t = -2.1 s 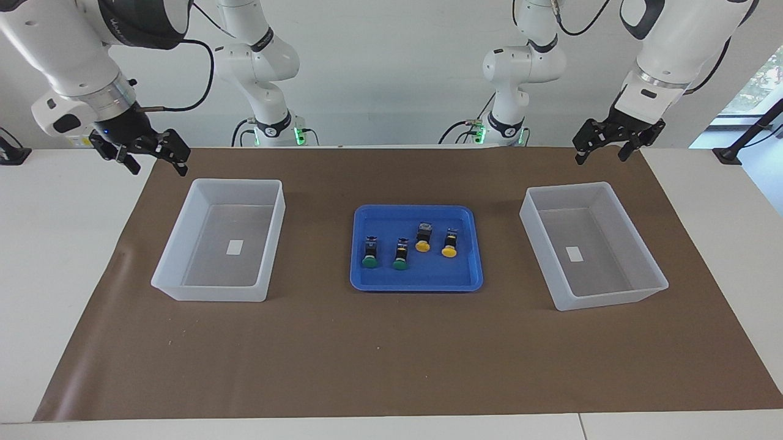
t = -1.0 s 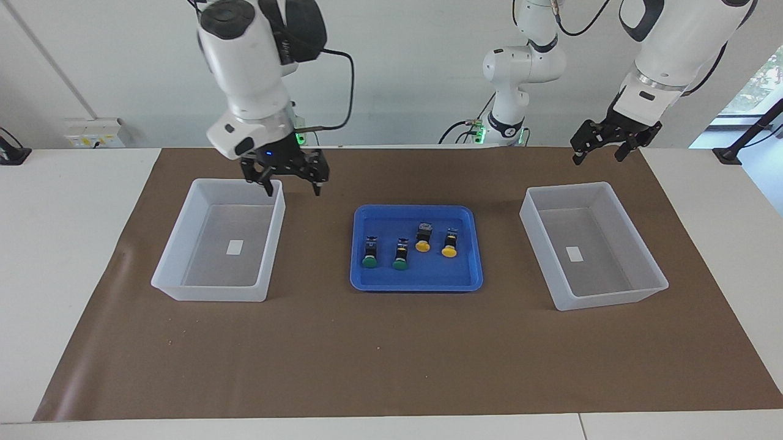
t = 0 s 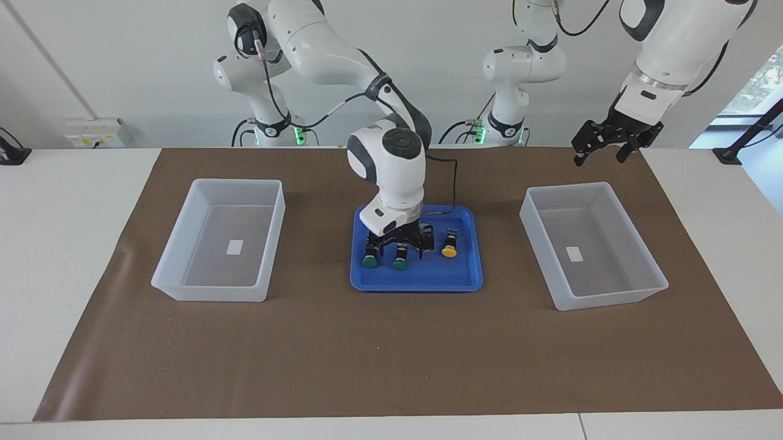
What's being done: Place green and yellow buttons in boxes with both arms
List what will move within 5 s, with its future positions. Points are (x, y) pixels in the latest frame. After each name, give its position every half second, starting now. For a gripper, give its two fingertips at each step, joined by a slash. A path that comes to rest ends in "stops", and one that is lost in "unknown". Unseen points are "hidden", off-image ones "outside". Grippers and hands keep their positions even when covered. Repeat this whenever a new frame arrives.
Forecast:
green push button: (400, 254) (400, 254) (400, 254) (400, 254) (400, 254) (377, 248) (283, 229) (210, 234) (212, 246) stops
robot's left gripper: (580, 163)/(620, 159) (581, 163)/(620, 159) (582, 164)/(622, 161) (583, 166)/(622, 162) (581, 166)/(621, 163) (581, 167)/(621, 163) (543, 188)/(582, 185) (464, 238)/(497, 237) (454, 248)/(482, 248) (448, 250)/(474, 250) (445, 248)/(471, 249)
robot's right gripper: (383, 254)/(418, 256) (387, 253)/(415, 254) (389, 252)/(409, 253) (391, 252)/(410, 252) (393, 252)/(406, 252) (392, 241)/(404, 242) (285, 219)/(299, 220) (199, 231)/(213, 230) (207, 242)/(220, 242) (194, 233)/(230, 231) (251, 220)/(293, 216)

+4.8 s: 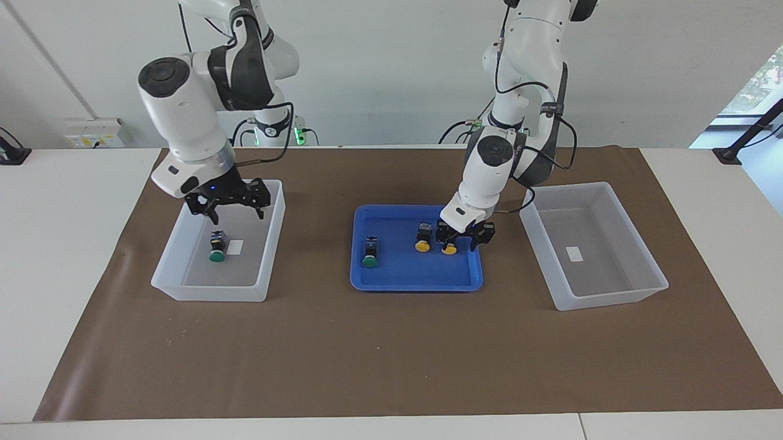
green push button: (369, 252) (369, 252) (369, 252) (369, 252) (369, 252) (369, 252) (369, 252) (369, 252) (369, 252) (371, 251) (328, 236)
yellow push button: (450, 242) (452, 242) (453, 242) (453, 242) (454, 241) (518, 219) (592, 231) (579, 245) stops
robot's left gripper: (445, 248)/(471, 249) (445, 248)/(471, 249) (439, 241)/(464, 243) (443, 238)/(462, 239) (448, 238)/(458, 238) (484, 211)/(496, 211) (599, 222)/(610, 222) (578, 225)/(603, 227) (586, 208)/(622, 212) (582, 207)/(619, 212) (565, 210)/(601, 213)
robot's right gripper: (216, 222)/(257, 217) (306, 223)/(346, 221) (347, 239)/(384, 237) (343, 242)/(380, 242) (341, 243)/(378, 243) (346, 244)/(379, 244) (369, 244)/(390, 244) (362, 245)/(384, 245) (361, 245)/(382, 245) (366, 247)/(377, 247) (328, 226)/(342, 226)

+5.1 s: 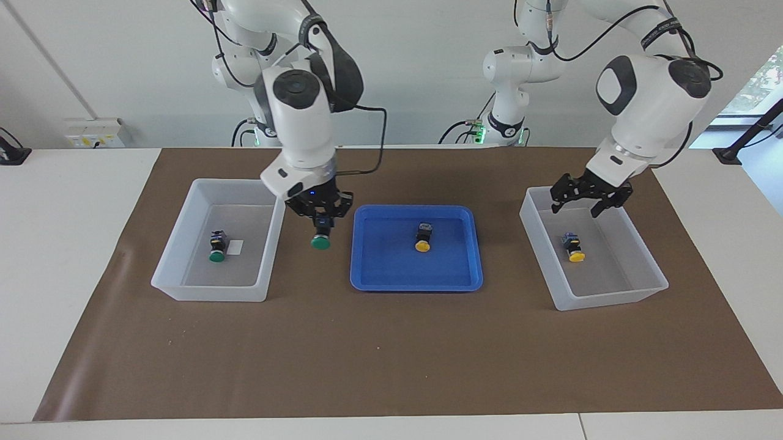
green push button: (322, 233) (233, 239) (247, 234) (253, 231) stops
yellow push button: (423, 237) (423, 237) (423, 237) (423, 237) (425, 238) (463, 228) (562, 215) (602, 228) (589, 236) stops
robot's left gripper: (556, 210)/(593, 214) (438, 219)/(474, 223) (412, 231)/(444, 236) (409, 233)/(440, 237) (417, 238)/(432, 240) (442, 228)/(457, 228) (581, 206)/(598, 206) (586, 231)/(601, 232) (581, 230)/(608, 233) (601, 211)/(641, 213) (601, 157)/(642, 158)
robot's right gripper: (316, 224)/(330, 224) (223, 230)/(236, 229) (232, 230)/(249, 228) (201, 212)/(240, 208) (187, 185)/(229, 181) (199, 183)/(242, 177) (176, 168)/(219, 164) (152, 172)/(194, 172) (144, 168)/(186, 170) (138, 169)/(181, 171) (134, 169)/(177, 171)

